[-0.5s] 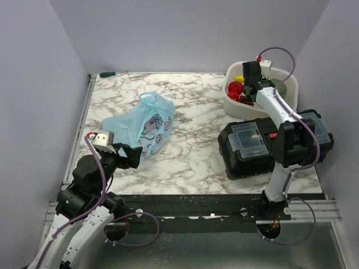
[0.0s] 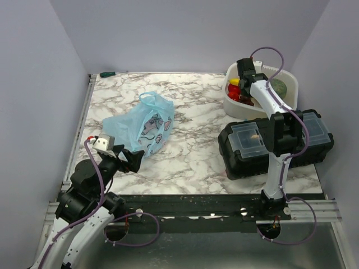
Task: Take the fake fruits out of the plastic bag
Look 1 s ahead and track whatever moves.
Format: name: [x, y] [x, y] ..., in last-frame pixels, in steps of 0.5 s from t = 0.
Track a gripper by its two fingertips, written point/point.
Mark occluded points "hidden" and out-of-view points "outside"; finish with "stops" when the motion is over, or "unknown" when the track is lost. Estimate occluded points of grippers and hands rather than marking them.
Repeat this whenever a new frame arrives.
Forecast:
robot's right gripper: [250, 96]/[253, 96] [244, 96]/[253, 97] [241, 94]/[259, 97]

